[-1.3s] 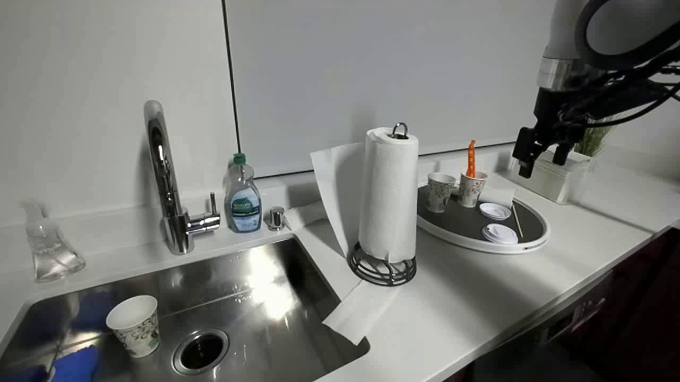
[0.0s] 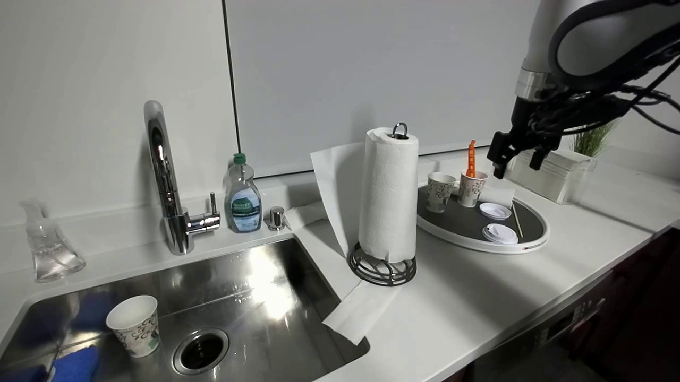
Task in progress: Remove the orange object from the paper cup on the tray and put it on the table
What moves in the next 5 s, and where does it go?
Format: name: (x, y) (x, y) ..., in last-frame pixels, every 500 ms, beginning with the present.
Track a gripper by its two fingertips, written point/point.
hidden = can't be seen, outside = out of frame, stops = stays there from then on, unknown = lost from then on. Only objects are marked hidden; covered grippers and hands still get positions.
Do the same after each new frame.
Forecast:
orange plastic stick: (471, 171) (471, 171) (471, 171) (471, 171) (471, 171) (471, 171) (471, 171) (471, 171) (472, 164) (484, 144) (518, 137)
gripper: (532, 168)/(499, 177) (535, 174)/(502, 181) (533, 170)/(500, 174) (504, 164)/(472, 160) (494, 148)/(467, 145) (478, 153)/(456, 152) (469, 157)/(463, 156) (467, 155)/(467, 155) (472, 151)/(472, 151) (485, 123)/(484, 123) (528, 115)/(528, 115)

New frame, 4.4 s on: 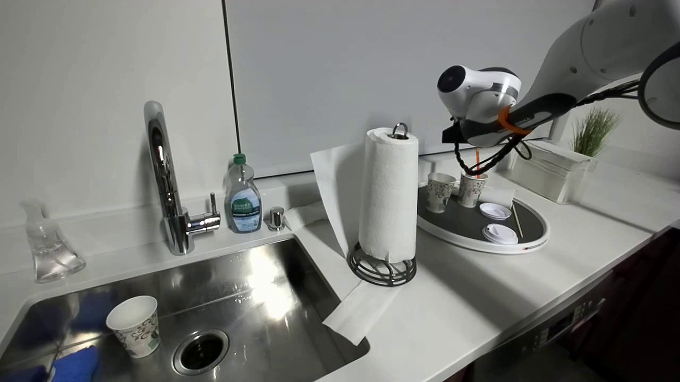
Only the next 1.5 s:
orange plastic stick: (477, 146) (514, 133) (531, 169) (546, 208)
gripper: (480, 130)/(480, 130) (519, 110)/(518, 111) (539, 157)/(539, 157) (561, 182)/(555, 183)

